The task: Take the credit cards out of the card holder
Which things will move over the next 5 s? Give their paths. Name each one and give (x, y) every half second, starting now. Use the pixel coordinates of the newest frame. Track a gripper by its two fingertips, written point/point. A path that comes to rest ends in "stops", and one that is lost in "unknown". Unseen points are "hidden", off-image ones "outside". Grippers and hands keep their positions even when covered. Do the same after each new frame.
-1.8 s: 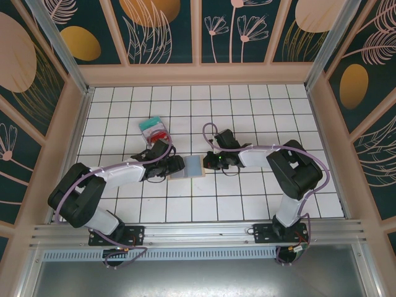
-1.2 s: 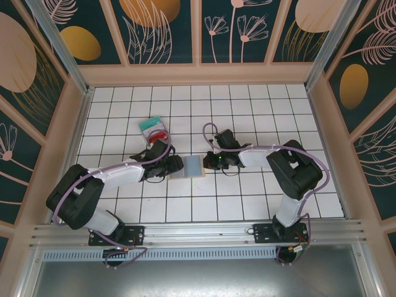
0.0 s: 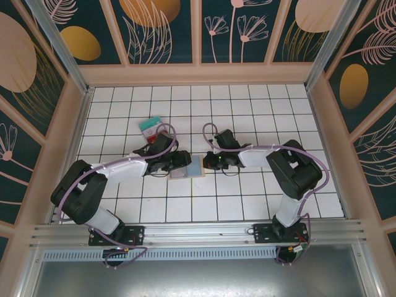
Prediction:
robot's left gripper: (178, 163)/(189, 160) (195, 162)/(203, 161) (179, 159)/(185, 157) (168, 170)/(173, 168) (171, 170)/(173, 169) (171, 172)/(173, 171) (171, 172)/(173, 172) (171, 172)/(171, 171) (169, 172)/(169, 172) (170, 169)/(170, 168) (171, 170)/(172, 170)
robot's right gripper: (204, 165)/(204, 165) (204, 165)/(204, 165) (205, 159)/(205, 159) (194, 157)/(195, 157) (185, 166)/(186, 166) (185, 169)/(186, 169) (185, 169)/(185, 169) (191, 169)/(191, 169) (198, 164)/(199, 164) (189, 165)/(192, 166) (187, 165)/(190, 166)

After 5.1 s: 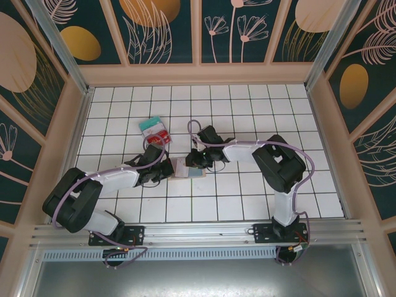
white patterned credit card: (182, 168) (184, 168) (199, 164) (200, 145) (194, 136) (192, 135) (192, 136) (190, 138) (187, 139) hidden hidden
robot's left gripper: (171, 170)/(172, 170) (171, 170)/(171, 170) (171, 167)/(175, 166) (176, 140)/(180, 137) (182, 137)/(184, 134) (182, 136)/(184, 134) (181, 136)/(183, 133) (183, 136)/(184, 134) (182, 135)/(183, 134) (169, 128)/(170, 128) (161, 124)/(161, 124)
robot's right gripper: (187, 165)/(189, 166) (190, 165)/(190, 165) (203, 160)/(203, 160) (206, 142)/(206, 142) (200, 133)/(200, 133) (198, 133)/(198, 133) (199, 134)/(199, 134) (195, 137)/(195, 137) (193, 136)/(197, 140) (199, 136)/(208, 140) (208, 137)/(217, 140)

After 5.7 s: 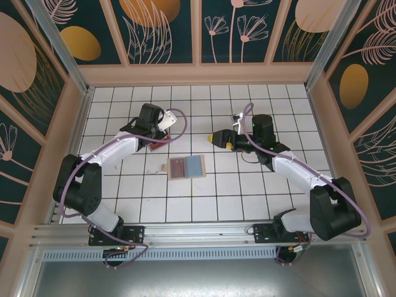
robot's left gripper: (158, 126)/(158, 126) (159, 128)/(159, 128) (152, 121)/(158, 130) (146, 109)/(156, 117) (136, 108)/(147, 108) (154, 155)/(160, 152) (170, 166)/(175, 163) (169, 171)/(175, 168) (168, 169)/(174, 166) (170, 170)/(177, 167) (175, 170)/(184, 167)
robot's right gripper: (209, 138)/(218, 141) (209, 137)/(219, 140) (210, 136)/(219, 140) (209, 137)/(219, 141) (205, 148)/(210, 149) (203, 161)/(203, 161) (203, 165)/(203, 165) stops

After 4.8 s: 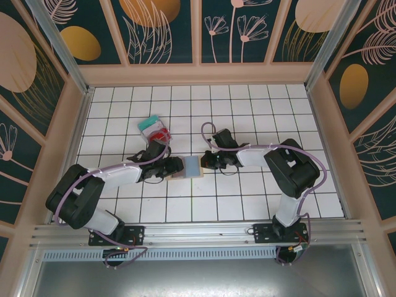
red credit card: (175, 168) (176, 168) (181, 168) stops
robot's left gripper: (173, 170)/(182, 166) (178, 169)/(186, 166) (195, 161)/(202, 158) (188, 155)/(196, 153) (173, 167)/(182, 165) (174, 170)/(183, 168) (178, 170)/(189, 167) (179, 166)/(196, 162) (176, 166)/(191, 162) (174, 166)/(176, 166) (173, 169)/(175, 168)
robot's right gripper: (202, 165)/(202, 165) (201, 165)/(201, 165) (208, 162)/(208, 162) (209, 162)/(209, 162) (208, 163)/(208, 163) (208, 163)/(208, 163) (208, 163)/(208, 163) (208, 163)/(208, 163) (208, 163)/(208, 163) (198, 156)/(199, 156) (190, 164)/(191, 164)

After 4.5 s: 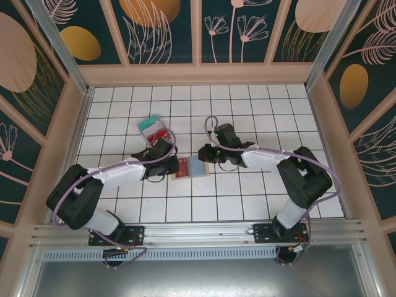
red credit card: (182, 168) (183, 168) (182, 168) (183, 168) (183, 167) (183, 167) (185, 167) (187, 167) (191, 166) (200, 163) (198, 152)
robot's left gripper: (174, 166)/(176, 166) (173, 169)/(175, 168) (174, 168)/(175, 168) (176, 169)/(177, 169) (176, 169)/(177, 169) (176, 169)/(177, 169) (177, 169)/(178, 169) (177, 169)/(178, 169) (177, 169)/(178, 169) (177, 169)/(177, 169) (172, 151)/(180, 147)
robot's right gripper: (199, 156)/(200, 156) (190, 164)/(191, 164) (189, 166)/(190, 166) (188, 166)/(189, 166) (189, 166)/(189, 166) (191, 166)/(191, 166) (189, 167)/(191, 167) (191, 167)/(191, 167) (196, 167)/(196, 167) (206, 161)/(206, 161) (204, 151)/(204, 151)

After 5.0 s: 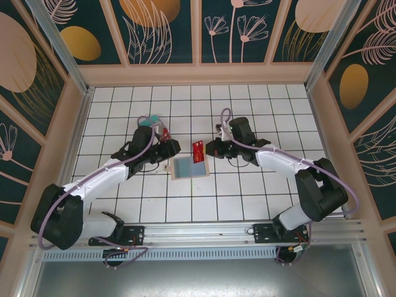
red credit card: (198, 152) (193, 145) (188, 139) (183, 134) (173, 133) (163, 134) (162, 135) stops
robot's left gripper: (172, 150)/(179, 147) (175, 137)/(178, 134) (178, 136)/(180, 133) (178, 133)/(178, 133) (167, 132)/(168, 132) (159, 128)/(159, 129) (158, 135)/(158, 135) (157, 136)/(157, 136) (157, 134)/(158, 134) (157, 131)/(157, 132) (157, 134)/(157, 135)
robot's right gripper: (204, 151)/(204, 151) (194, 140)/(194, 140) (193, 134)/(193, 134) (191, 136)/(192, 137) (192, 136)/(202, 140) (198, 140)/(210, 141) (202, 141)/(215, 141) (203, 141)/(216, 141) stops

